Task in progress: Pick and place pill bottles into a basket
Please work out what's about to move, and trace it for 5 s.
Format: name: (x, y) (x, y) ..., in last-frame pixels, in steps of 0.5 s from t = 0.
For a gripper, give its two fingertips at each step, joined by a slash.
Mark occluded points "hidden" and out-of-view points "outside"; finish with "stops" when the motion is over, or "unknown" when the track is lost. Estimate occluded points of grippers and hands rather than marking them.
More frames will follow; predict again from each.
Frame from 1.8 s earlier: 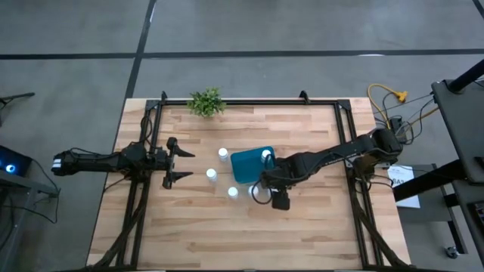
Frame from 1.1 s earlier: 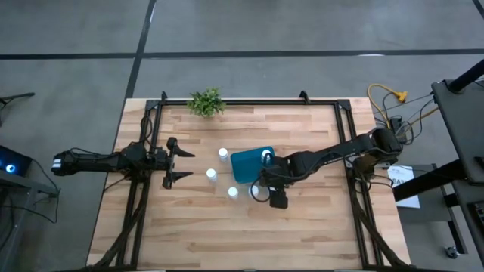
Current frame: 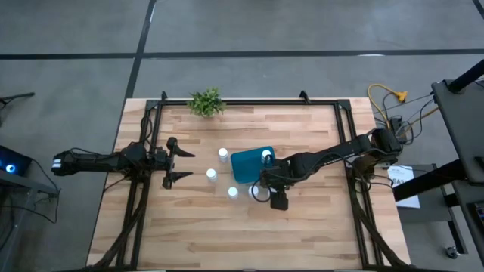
white pill bottle: (275, 190) (275, 190) (275, 190) (274, 189) (273, 188) hidden hidden hidden (270, 170) stops
robot's right gripper: (271, 196)/(272, 186) (272, 198)/(273, 188) (271, 198)/(272, 189) (271, 199)/(271, 192) (270, 191)/(270, 184) (269, 177)/(269, 170) (270, 168)/(270, 161) (269, 169)/(269, 162) stops

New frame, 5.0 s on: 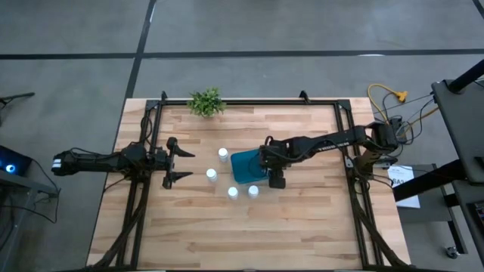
robot's right gripper: (268, 172)/(268, 166) (269, 174)/(269, 167) (269, 175)/(269, 167) (268, 175)/(268, 166) (267, 175)/(268, 164) (261, 172)/(260, 162) (256, 181)/(255, 171) (255, 190)/(254, 180) stops

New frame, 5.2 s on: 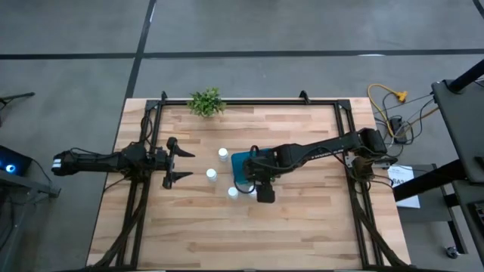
robot's right gripper: (257, 188)/(256, 177) (254, 191)/(253, 181) (253, 195)/(252, 184) (253, 196)/(252, 185) (255, 196)/(254, 186) (255, 195)/(254, 185) (255, 194)/(254, 183) (255, 192)/(254, 181) (255, 195)/(254, 185) stops

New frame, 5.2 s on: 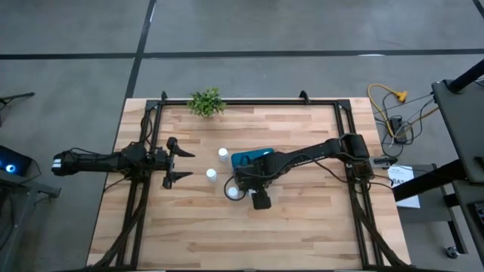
white pill bottle: (253, 192) (253, 192) (253, 192) (253, 192) (252, 191) hidden hidden hidden hidden (254, 162) (254, 163)
robot's right gripper: (254, 197)/(252, 186) (253, 197)/(251, 187) (253, 197)/(251, 187) (253, 196)/(252, 189) (253, 195)/(252, 188) (253, 183)/(252, 175) (253, 168)/(252, 160) stops

